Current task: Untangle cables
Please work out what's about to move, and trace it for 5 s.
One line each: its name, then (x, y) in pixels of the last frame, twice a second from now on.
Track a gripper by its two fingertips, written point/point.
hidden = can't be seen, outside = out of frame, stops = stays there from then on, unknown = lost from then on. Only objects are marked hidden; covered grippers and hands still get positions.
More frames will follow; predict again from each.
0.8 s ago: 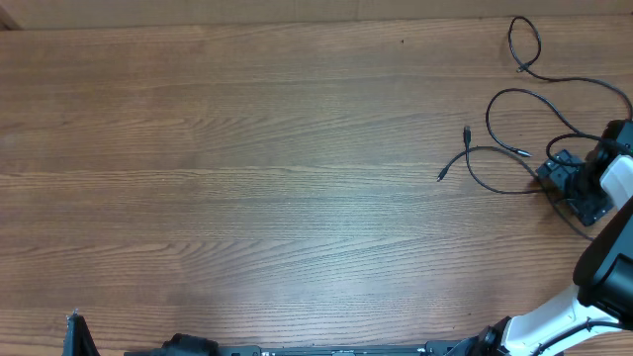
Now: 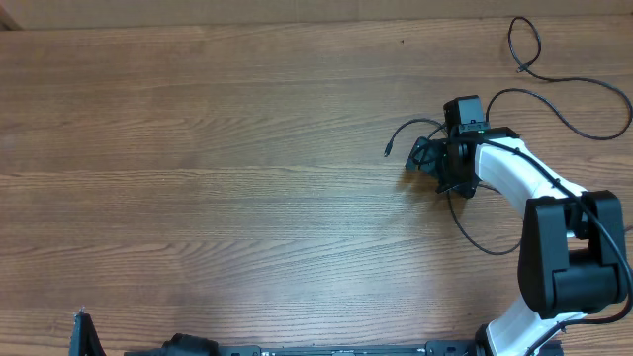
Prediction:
robot's left gripper: outside/(82, 311) outside/(86, 310) (30, 273)/(126, 266) (133, 274)/(202, 287) (147, 273)/(213, 290) stops
robot's right gripper: (412, 166)/(451, 185) (450, 124)/(496, 144) (561, 237)/outside (544, 271)/(618, 262) (538, 274)/(607, 262) (528, 281)/(595, 277) (499, 192)/(557, 194) (487, 184)/(541, 186) (467, 202)/(517, 204) (471, 196)/(521, 199) (471, 196)/(521, 198)

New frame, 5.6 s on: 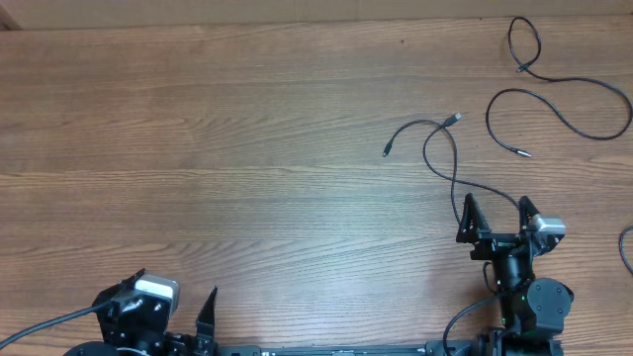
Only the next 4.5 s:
robot's left gripper: (148, 273)/(214, 290) (148, 273)/(214, 290) (141, 230)/(214, 249) (172, 183)/(236, 207) (180, 191)/(238, 207) (149, 202)/(208, 199) (148, 213)/(204, 206) stops

